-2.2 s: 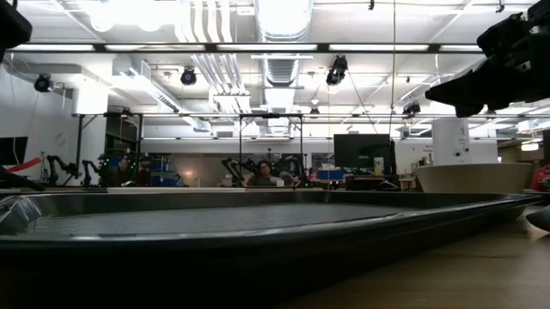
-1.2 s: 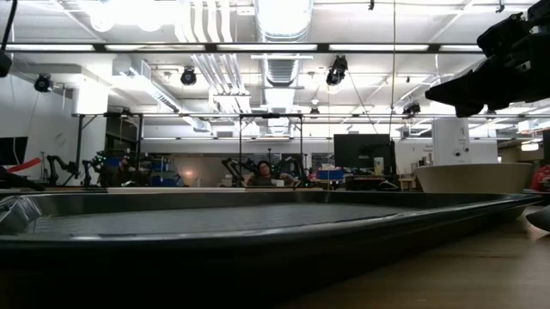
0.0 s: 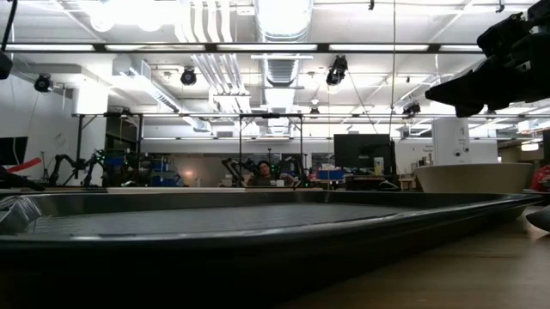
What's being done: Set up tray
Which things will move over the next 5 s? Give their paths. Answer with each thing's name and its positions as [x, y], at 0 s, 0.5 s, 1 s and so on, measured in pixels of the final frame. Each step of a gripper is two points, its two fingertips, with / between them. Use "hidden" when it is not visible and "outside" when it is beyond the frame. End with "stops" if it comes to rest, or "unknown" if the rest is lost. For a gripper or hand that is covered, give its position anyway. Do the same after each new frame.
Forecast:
yellow mug: hidden hidden hidden hidden hidden [22, 120] [74, 137] [82, 159] [81, 165] stops
robot's left gripper: outside outside outside outside outside [66, 118]/[66, 118] [107, 131]/[107, 131] [108, 151]/[108, 151] [108, 152]/[107, 152] [104, 152]/[103, 151] [110, 143]/[108, 142]

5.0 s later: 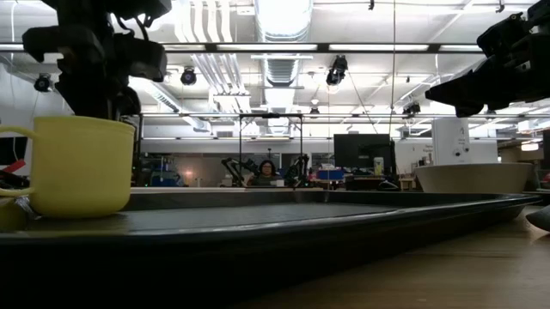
robot's left gripper: [110, 143]/[108, 142] [110, 143]/[104, 139] [141, 102]/[134, 93] [162, 118]/[159, 118] [173, 141]/[173, 142] [174, 173]/[173, 176] [176, 175]/[176, 179] [171, 184]/[171, 188] [169, 190]/[170, 194] [167, 195]/[167, 197] [170, 190]/[170, 190]

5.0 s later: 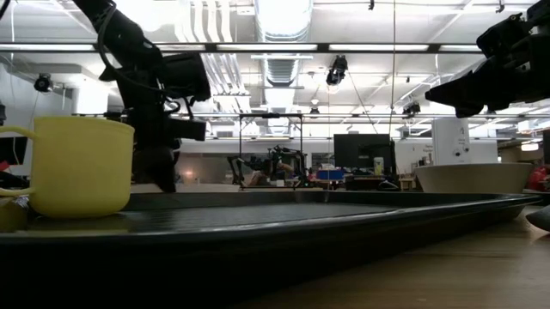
yellow mug: [80, 167] [73, 163] [67, 158] [58, 154] [86, 165] [88, 166] [88, 166] [88, 166] [88, 166] [84, 167] [81, 168]
white plate: [171, 192] [192, 176] [213, 160] [224, 156] [260, 167] [296, 151] [307, 138] [296, 156] [265, 149] [215, 178] [209, 207]
robot's left gripper: [170, 190]/[170, 190] [193, 164]/[193, 164] [196, 156]/[196, 156] [205, 149]/[205, 149] [245, 165]/[245, 165] [250, 148]/[250, 148] [233, 126]/[233, 126] [161, 144]/[161, 144] [69, 142]/[68, 142] outside [38, 172]/outside

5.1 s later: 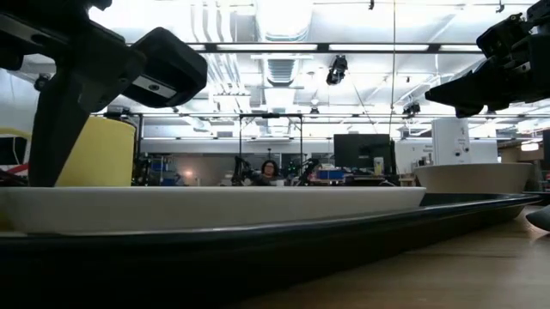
robot's left gripper: [44, 170]/outside [60, 111]/outside [50, 105]/outside [48, 19]/outside outside outside outside outside outside outside outside

